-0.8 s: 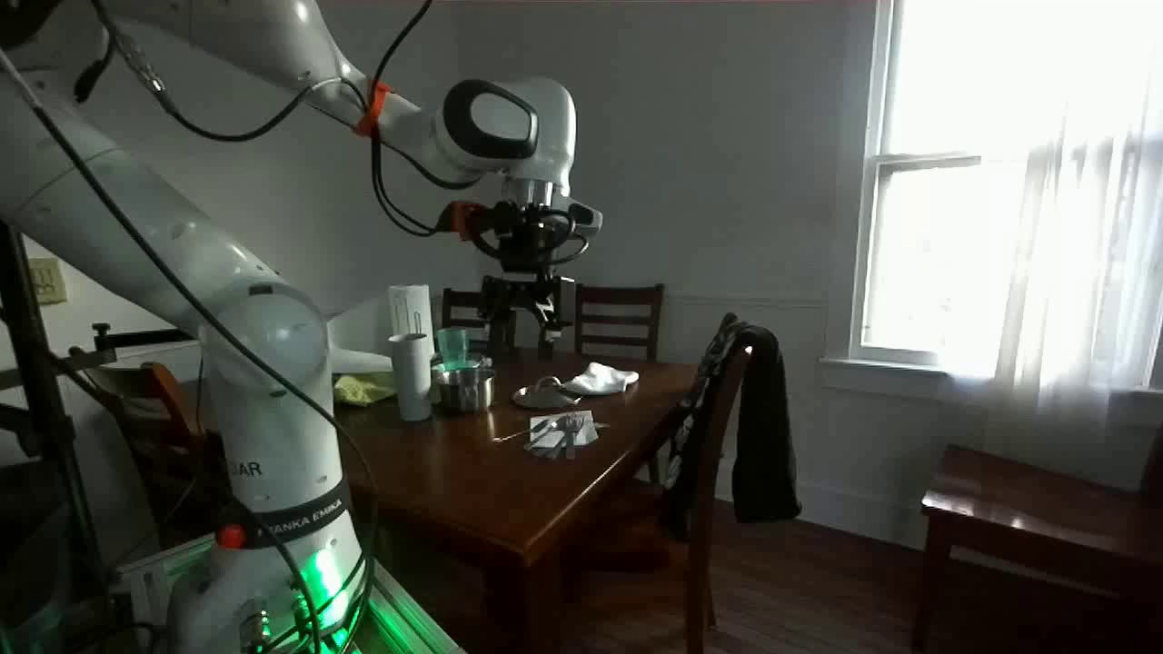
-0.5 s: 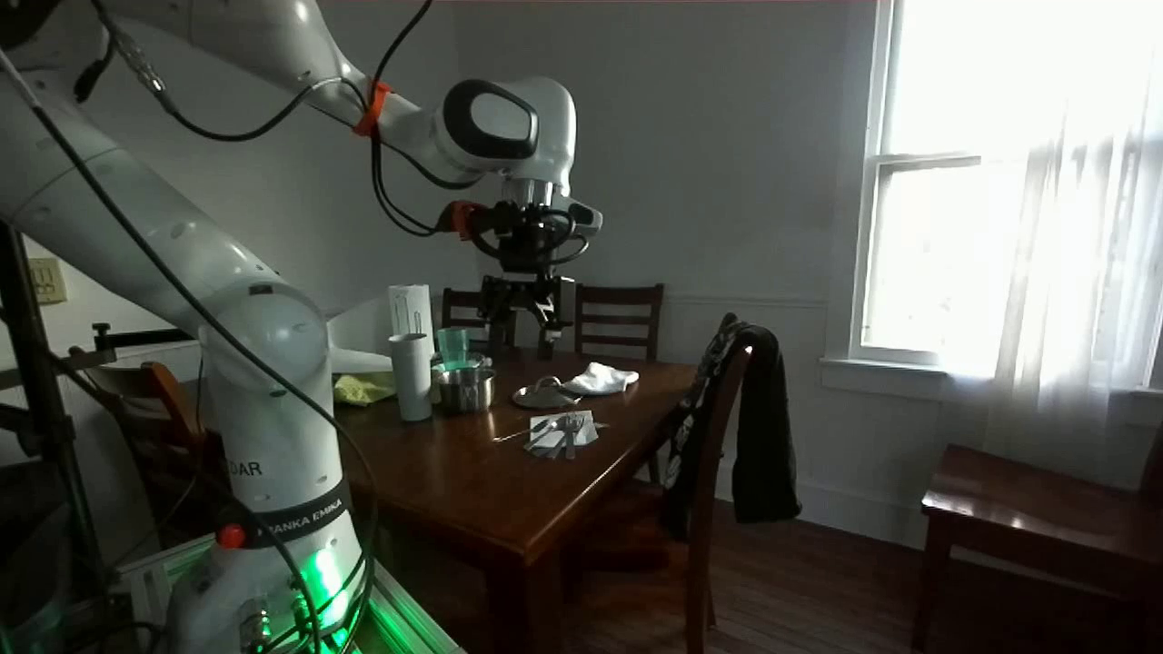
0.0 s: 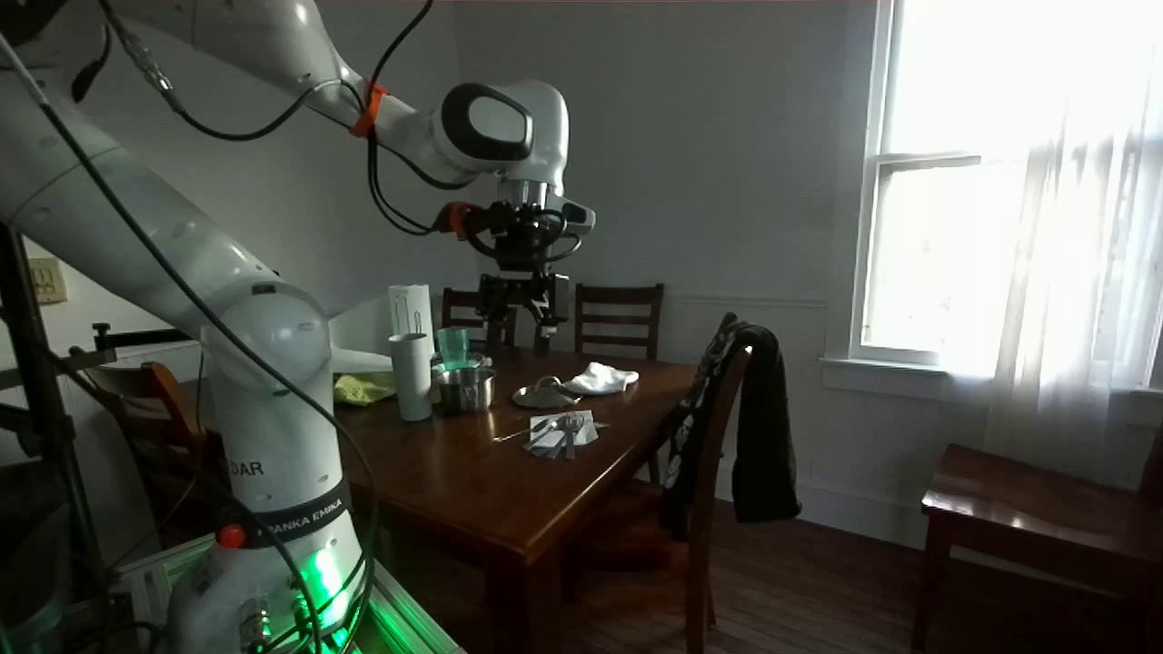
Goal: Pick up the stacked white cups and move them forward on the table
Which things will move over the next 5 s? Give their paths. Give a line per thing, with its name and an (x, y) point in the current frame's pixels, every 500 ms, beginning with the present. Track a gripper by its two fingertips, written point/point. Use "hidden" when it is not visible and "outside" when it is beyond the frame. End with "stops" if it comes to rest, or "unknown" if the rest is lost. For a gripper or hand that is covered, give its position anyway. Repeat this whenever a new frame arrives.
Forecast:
stacked white cups: (413, 378) (413, 378) (413, 378) (413, 378) (413, 378) (413, 378) (413, 378) (413, 378) (412, 377) (415, 369) (443, 334)
gripper: (542, 356)/(498, 351) (473, 326)/(444, 322) (431, 325)/(412, 321) (426, 326)/(410, 319) (427, 325)/(411, 318) (418, 332)/(404, 323) (418, 349)/(408, 339) (424, 362)/(416, 352) (417, 365)/(412, 360) (410, 357)/(410, 357) (414, 324)/(414, 324)

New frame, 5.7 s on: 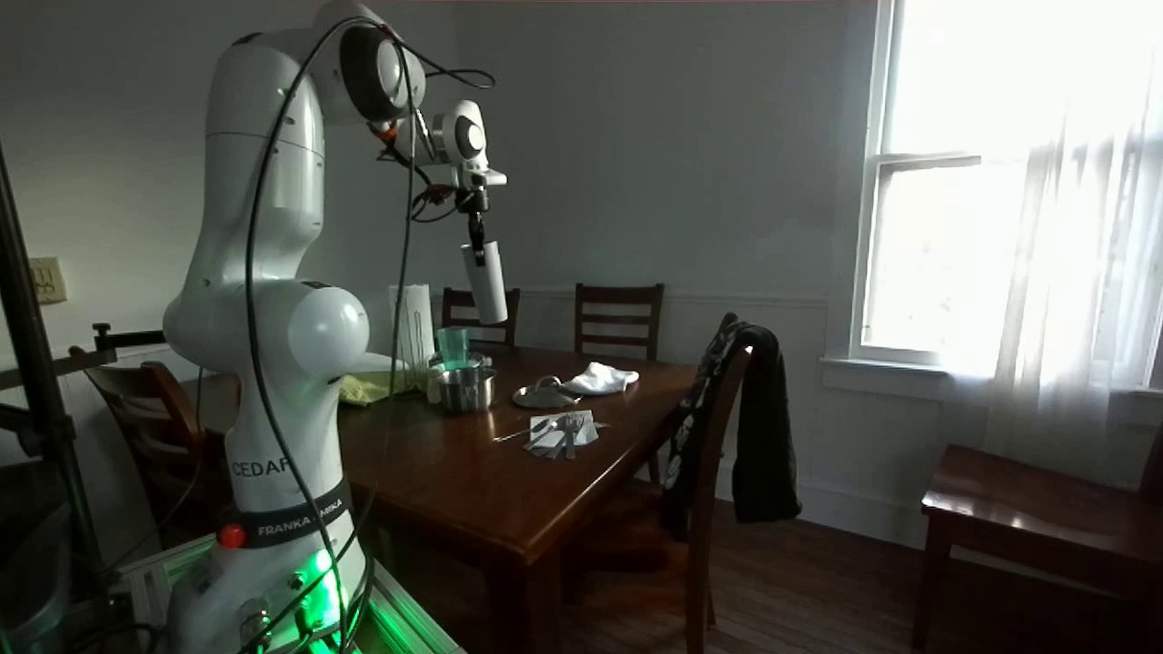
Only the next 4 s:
stacked white cups: (485, 283) (498, 316) (505, 338) (511, 341) (514, 346) stops
gripper: (482, 265)/(482, 264) (493, 301)/(494, 300) (498, 325)/(499, 324) (505, 326)/(505, 326) (506, 333)/(506, 332) (504, 332)/(509, 327) (503, 304)/(509, 294) (478, 263)/(474, 258) (469, 241)/(454, 239)

